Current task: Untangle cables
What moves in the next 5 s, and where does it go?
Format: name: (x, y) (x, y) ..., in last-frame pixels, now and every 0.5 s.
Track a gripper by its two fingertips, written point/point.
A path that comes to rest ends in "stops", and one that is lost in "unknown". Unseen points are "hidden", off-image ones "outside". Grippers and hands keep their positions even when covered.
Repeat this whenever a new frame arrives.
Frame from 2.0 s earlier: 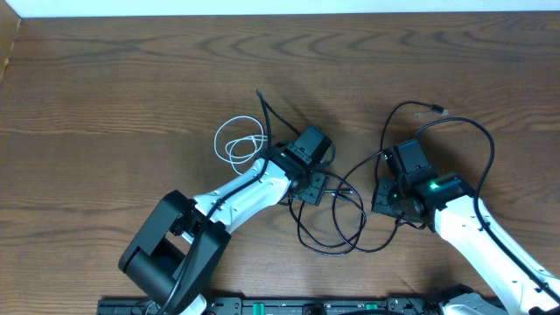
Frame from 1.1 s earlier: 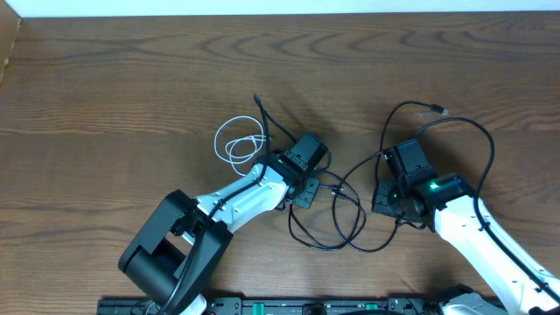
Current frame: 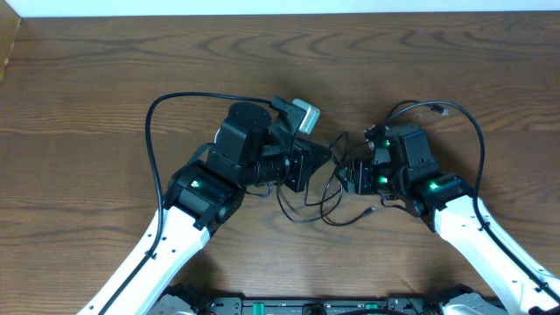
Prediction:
short black USB cable: (317, 182) (322, 190) (323, 192) (319, 178) (317, 172) (316, 171) (315, 171) (314, 170) (314, 167) (314, 165) (328, 170)
robot's left gripper: (329, 152)/(330, 153) (337, 162)/(338, 163) (295, 162)/(317, 168) (312, 183)/(329, 188) (314, 187)/(331, 191) (316, 190)/(332, 194) (316, 203)/(333, 205) (320, 199)/(336, 199) stops
robot's right gripper: (337, 173)/(359, 173) (348, 148)/(348, 148) (351, 173)/(351, 173) (346, 169)/(346, 169) (335, 166)/(335, 166) (335, 167)/(335, 167) (337, 167)/(337, 167) (337, 167)/(337, 167) (330, 152)/(330, 152) (323, 137)/(323, 137) (357, 165)/(357, 165)

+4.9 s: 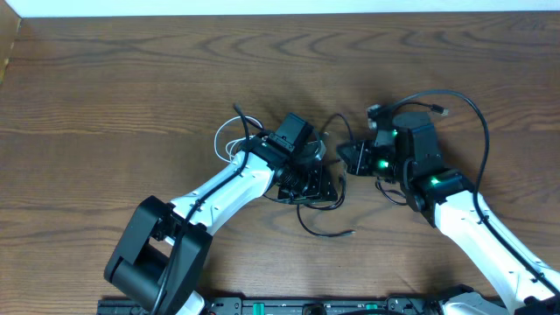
long black USB cable: (365, 171) (367, 171) (366, 171) (366, 171) (366, 164) (361, 161) (362, 164) (363, 167) (364, 169) stops
short black USB cable: (319, 166) (352, 179) (347, 170) (338, 171) (337, 171) (337, 159) (337, 158) (337, 156) (337, 156) (336, 160) (334, 164)
robot's left gripper: (321, 201)/(337, 199) (312, 213)/(329, 210) (308, 191)/(325, 189) (299, 180)/(316, 179) (300, 181)/(302, 181) (270, 156)/(271, 156) (252, 155)/(262, 153) (303, 174)/(313, 175) (324, 180)/(334, 182) (326, 187)/(337, 190) (329, 195)/(340, 201)
robot's right gripper: (337, 147)/(337, 147) (391, 178)/(391, 178) (368, 167)/(368, 167) (356, 169)/(356, 169) (358, 173)/(358, 173) (399, 192)/(399, 192) (390, 166)/(390, 166) (348, 152)/(348, 152) stops

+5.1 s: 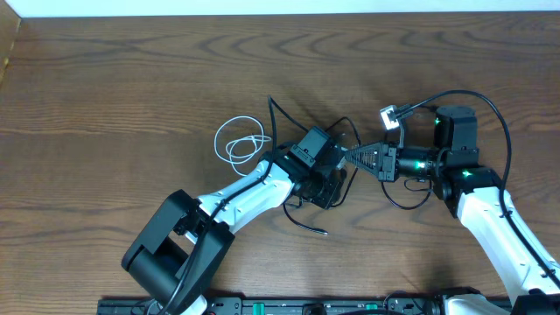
long black USB cable: (366, 171) (364, 169) (363, 167) (376, 163) (381, 162) (387, 157) (394, 152) (388, 164) (383, 171) (381, 172) (385, 178)
short black USB cable: (334, 164) (333, 161) (333, 158) (377, 129) (376, 128) (384, 121) (398, 110) (376, 115) (364, 123) (365, 132) (360, 142)
robot's left gripper: (328, 194)/(339, 200) (318, 175)/(319, 175) (260, 160)/(272, 161) (258, 165)/(272, 165) (288, 146)/(299, 148) (313, 160)/(324, 165) (304, 165)/(316, 169) (313, 141)/(326, 145) (288, 107)/(303, 109) (272, 105)/(284, 103) (321, 144)/(335, 150)
robot's right gripper: (347, 155)/(347, 155) (349, 160)/(349, 160) (358, 156)/(358, 156) (391, 110)/(391, 110) (399, 109)/(399, 109) (412, 43)/(412, 43) (431, 71)/(431, 71) (403, 79)/(403, 79) (391, 109)/(391, 109) (390, 119)/(390, 119) (391, 113)/(391, 113)

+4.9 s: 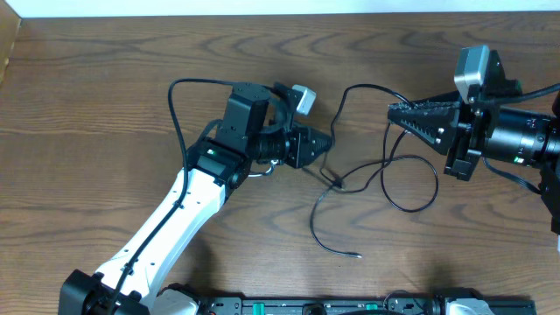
long black USB cable: (384, 178) (388, 181) (388, 181) (377, 160) (377, 151) (382, 148) stops
short black USB cable: (361, 142) (360, 145) (363, 143) (353, 134) (360, 120) (372, 105) (374, 117) (516, 98) (535, 164) (537, 178) (538, 191)
robot's left gripper: (325, 138)/(334, 142) (303, 157)/(321, 162) (321, 158)/(338, 164) (295, 93)/(311, 96) (235, 90)/(236, 90) (286, 97)/(288, 97) (305, 117)/(319, 118) (294, 156)/(318, 158) (268, 172)/(296, 172) (267, 172)/(295, 172) (263, 170)/(291, 171)
robot's right gripper: (391, 113)/(391, 113) (391, 115)/(391, 115) (391, 115)/(391, 115) (390, 119)/(390, 119) (408, 109)/(408, 109) (416, 105)/(416, 105) (429, 88)/(429, 88) outside outside outside (552, 75)/outside

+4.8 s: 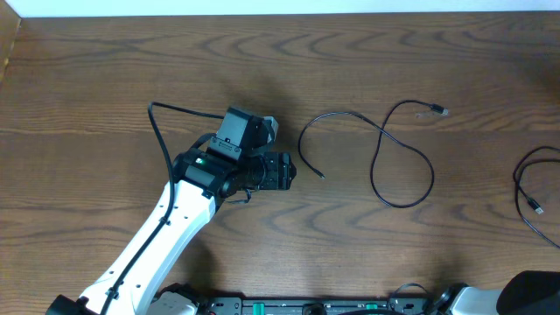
long black USB cable: (381, 147) (381, 147) (381, 147) (381, 147) (381, 147) (381, 147) (381, 147) (453, 142) (525, 137) (540, 156) (535, 166)
robot's left gripper: (267, 172)/(295, 172) (238, 175)/(268, 171) (220, 177)/(250, 169) stops
robot's right gripper: outside (470, 84)/(512, 95) (376, 136)/(406, 130) (362, 159)/(387, 157) (358, 167)/(382, 169) (359, 172)/(378, 174) (364, 182)/(364, 182) (372, 177)/(372, 177) outside outside outside

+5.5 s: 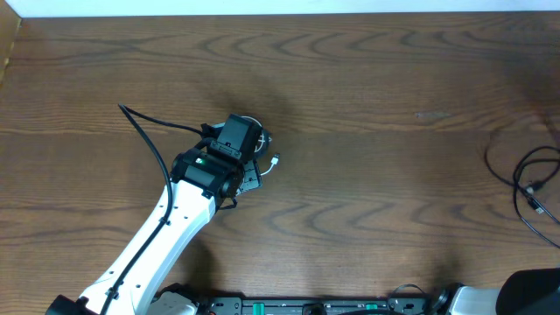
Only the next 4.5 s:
long black USB cable: (526, 166) (519, 159) (514, 154) (514, 154) (514, 154) (514, 154) (514, 154) (523, 164) (532, 173) (540, 181)
robot's right gripper: outside (558, 132)/outside (520, 153)/(544, 173) (551, 166)/outside (551, 174)/outside (539, 178)/(556, 198) (546, 185)/(551, 191) (549, 187)/(549, 187) outside outside

